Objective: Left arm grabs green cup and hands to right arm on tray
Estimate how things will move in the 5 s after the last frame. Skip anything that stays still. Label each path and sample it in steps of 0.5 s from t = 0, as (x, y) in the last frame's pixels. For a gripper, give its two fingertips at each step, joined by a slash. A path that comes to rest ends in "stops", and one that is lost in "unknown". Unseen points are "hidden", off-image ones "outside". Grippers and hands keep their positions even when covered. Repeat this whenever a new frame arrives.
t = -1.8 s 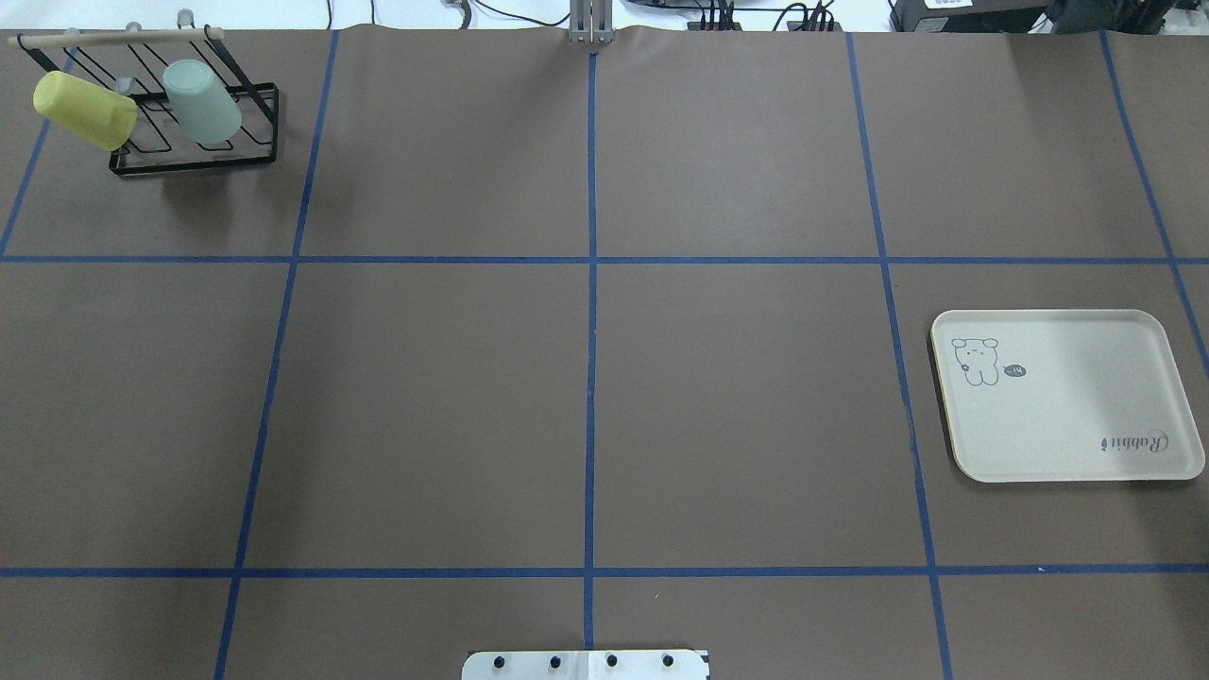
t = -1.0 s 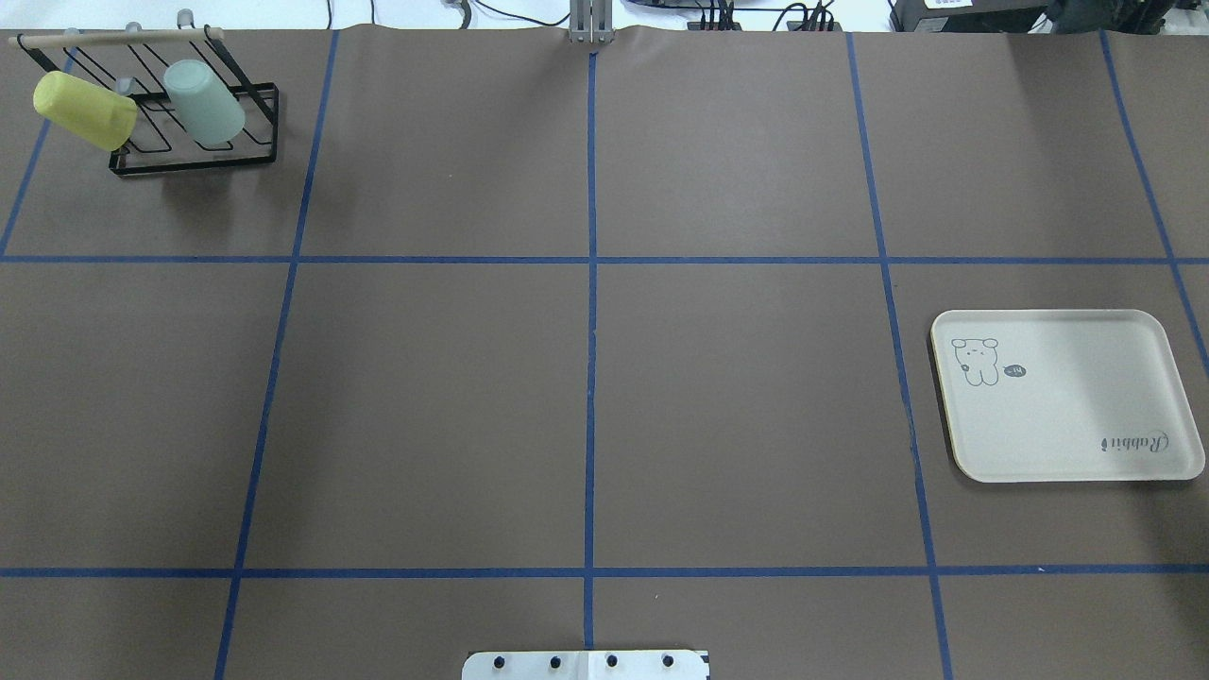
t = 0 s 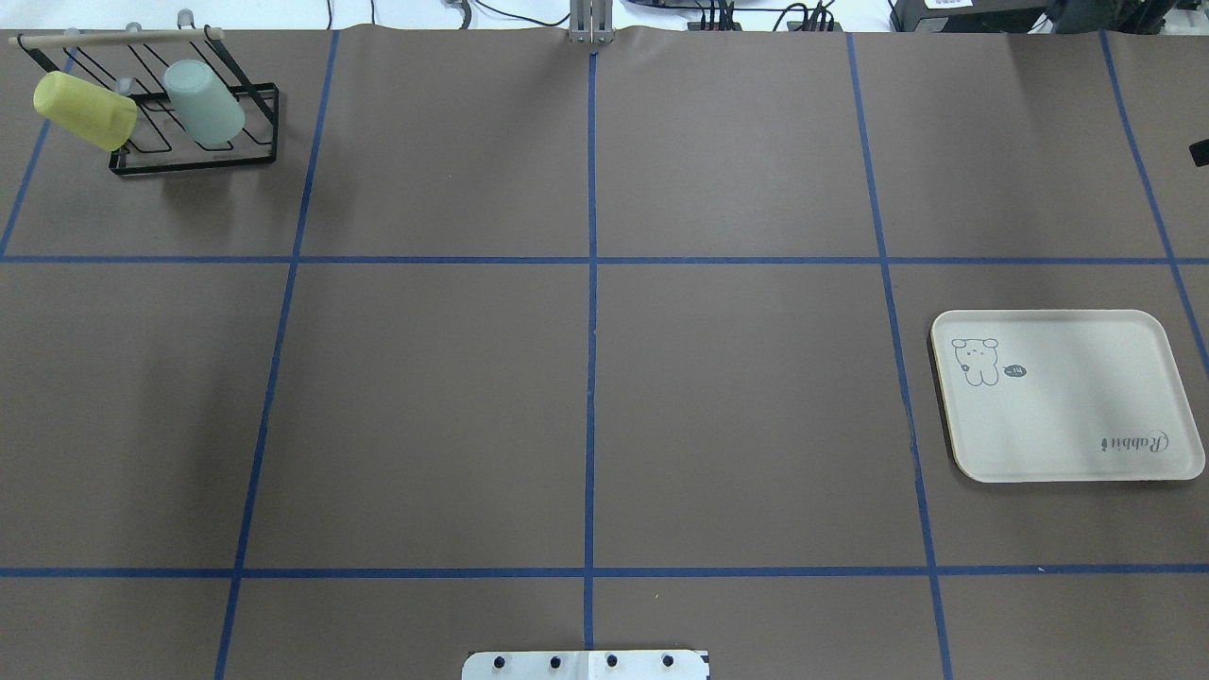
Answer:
pale green cup: (202, 100) (202, 100) (202, 100) (202, 100) (202, 100) (202, 100) (202, 100) (204, 100) (205, 98) (201, 87) (195, 75)
robot's left gripper: outside outside outside/(49, 76) (85, 80)/(160, 92) (125, 99)/(201, 112) (136, 113)/(210, 127) (141, 119)/(214, 133) (138, 125)/(209, 139) (143, 126)/(206, 139) (147, 116)/(198, 128) (131, 104)/(184, 117)
robot's right gripper: (1150, 170)/(1204, 140) (1126, 176)/(1179, 146) (1119, 180)/(1172, 150) stops

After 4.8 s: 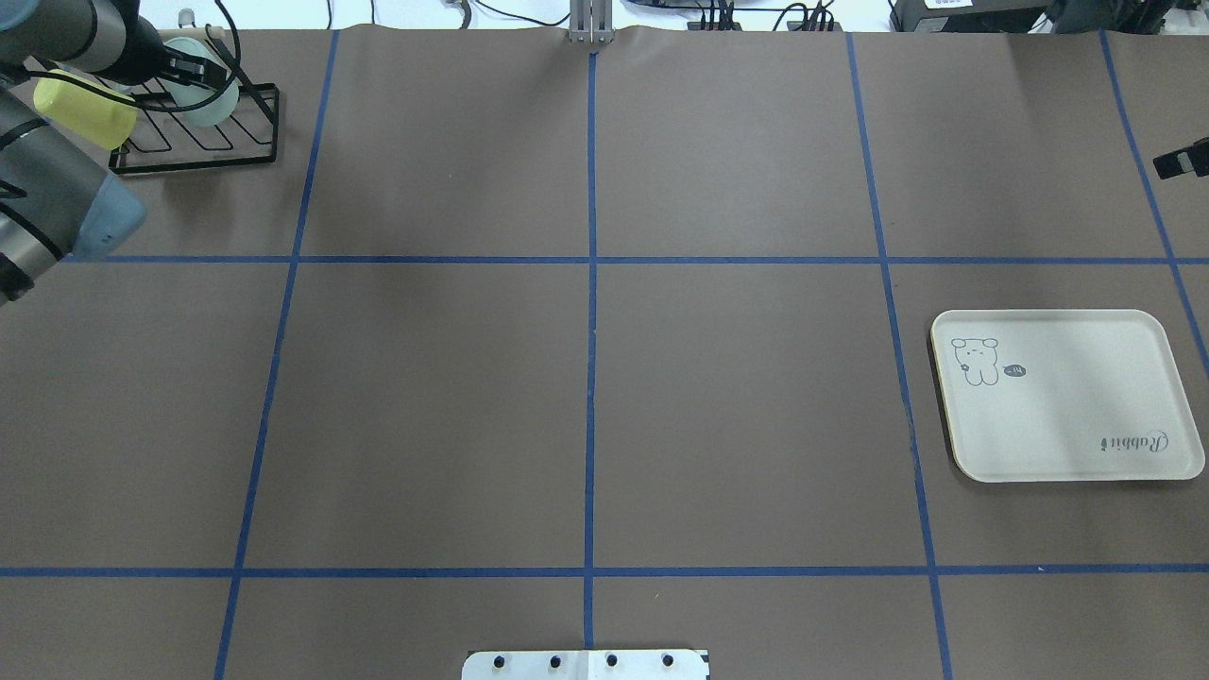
pale green cup: (198, 81) (190, 67) (182, 53) (174, 39) (209, 33) (262, 39) (310, 41) (348, 55) (383, 68) (401, 71) (437, 104)
robot's left gripper: (142, 106)/(194, 118) (105, 96)/(158, 108) (50, 61)/(103, 65) (111, 67)/(157, 56) (161, 68)/(203, 48) (226, 79)/(266, 49) (282, 85)/(317, 41) (343, 123)/(371, 63) (383, 136)/(405, 52) (406, 138)/(427, 43) (447, 185)/(474, 96)
robot's right gripper: (1116, 182)/(1168, 151) (1116, 182)/(1168, 151) (1113, 178)/(1166, 149) (1058, 135)/(1115, 120) (980, 63)/(1043, 71) (880, 12)/(942, 44) (787, 15)/(835, 58) (760, 11)/(789, 62) (691, 68)/(695, 120) (672, 136)/(641, 183) (648, 108)/(611, 165)

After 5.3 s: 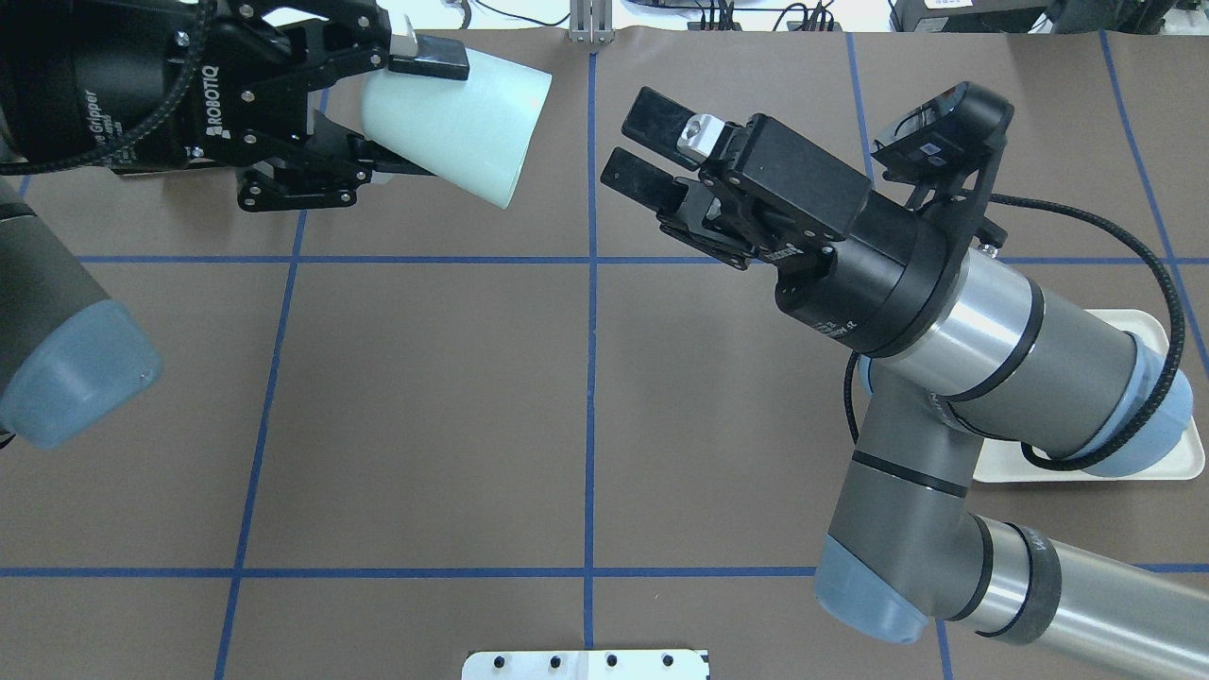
pale green cup: (455, 121) (466, 132) (477, 143) (485, 147) (486, 147) (486, 147) (486, 147) (486, 147) (495, 141) (500, 136) (521, 135)
robot's left gripper: (460, 198)/(488, 111) (472, 207)/(503, 121) (485, 219)/(518, 134) (493, 223)/(526, 138) (493, 224)/(527, 139) (494, 224)/(527, 140) (494, 224)/(528, 141) (494, 224)/(528, 141) (494, 224)/(527, 140) (485, 232)/(536, 118) (482, 225)/(534, 123)
robot's right gripper: (633, 99)/(598, 159) (609, 97)/(581, 156) (567, 88)/(554, 146) (523, 75)/(522, 127) (515, 74)/(515, 117) (512, 80)/(512, 111) (510, 84)/(511, 111) (509, 89)/(510, 108) (509, 91)/(510, 107) (510, 95)/(510, 99) (524, 99)/(524, 103)

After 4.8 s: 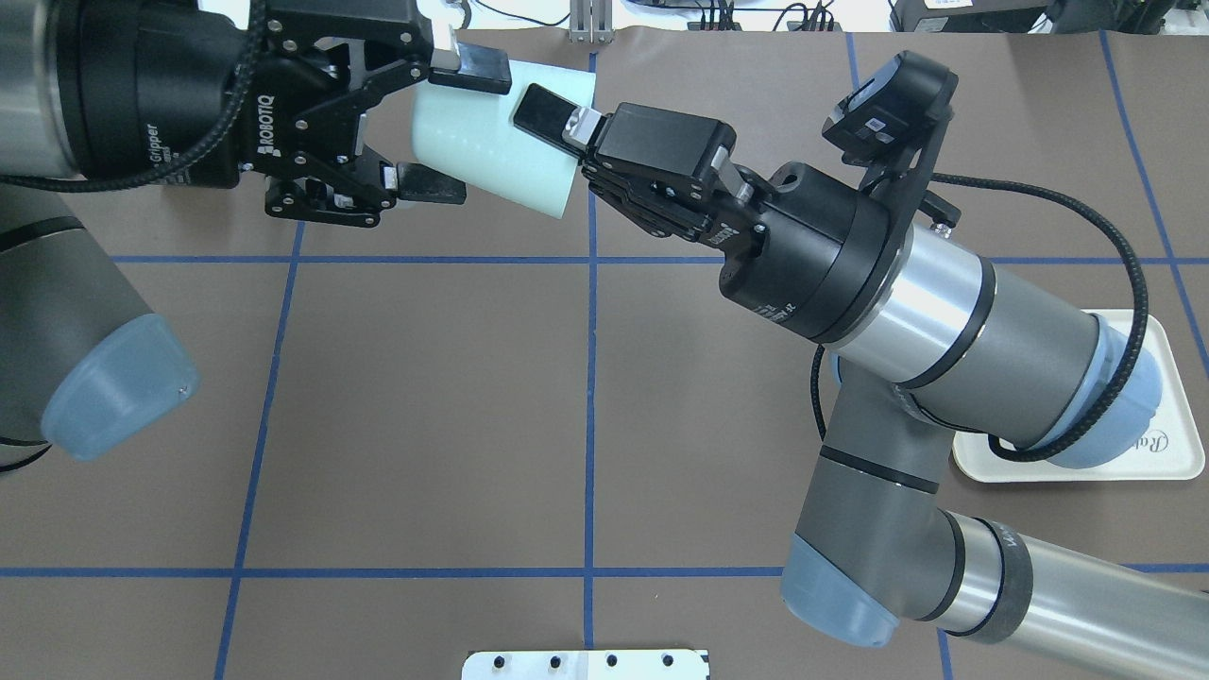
pale green cup: (501, 134) (544, 136) (604, 132) (706, 119) (833, 126) (983, 160) (1098, 199) (1148, 238) (1160, 266) (1170, 290) (1121, 320)
robot's left gripper: (484, 228)/(537, 124) (480, 222)/(532, 119) (480, 219)/(532, 121) (465, 216)/(520, 144) (373, 218)/(428, 182) (181, 215)/(245, 205) outside/(38, 263) outside outside outside outside
robot's right gripper: (514, 95)/(514, 99) (550, 110)/(550, 114) (596, 112)/(597, 115) (678, 101)/(681, 103) (796, 118)/(799, 119) (941, 153)/(944, 153) (1042, 210)/(1046, 210) (1080, 252)/(1084, 251) (1094, 281)/(1097, 280) (1107, 306)/(1110, 305) (1052, 334)/(1056, 333)

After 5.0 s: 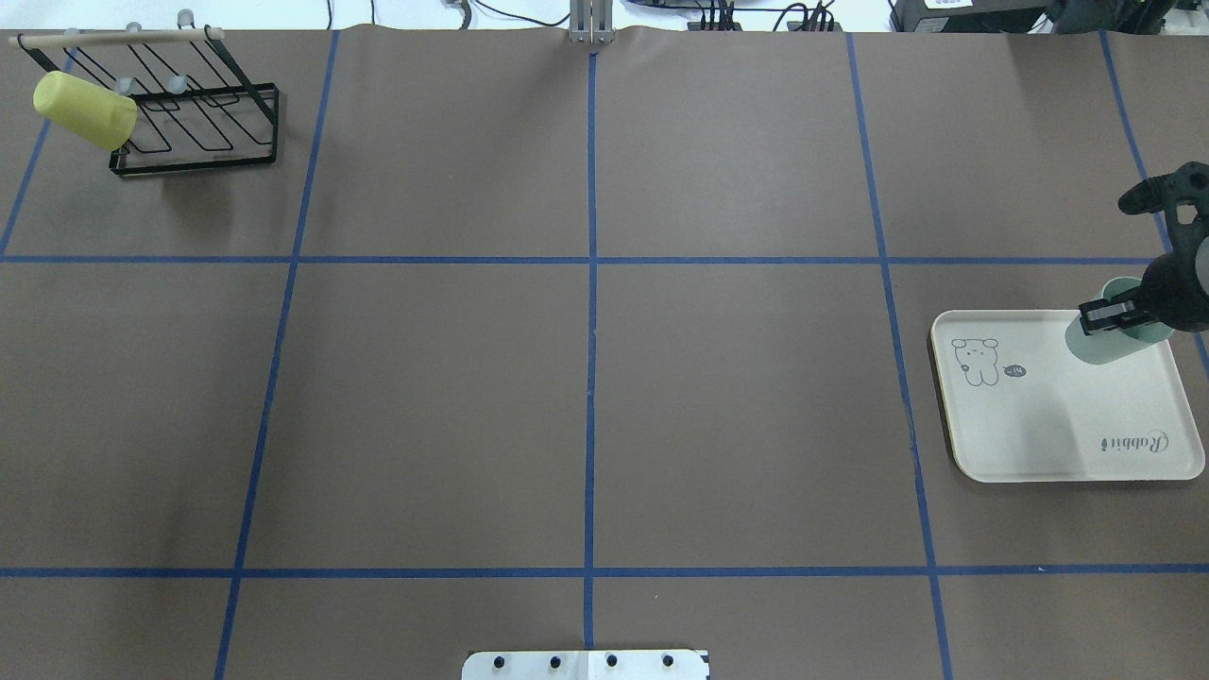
pale green cup: (1116, 323) (1089, 341) (1071, 354) stops
robot's right gripper: (1046, 336)/(1050, 335) (1014, 357)/(1017, 356) (1006, 367)/(1011, 366) (980, 369)/(1031, 357) (1021, 337)/(1085, 321) (1152, 289)/outside outside outside outside stops

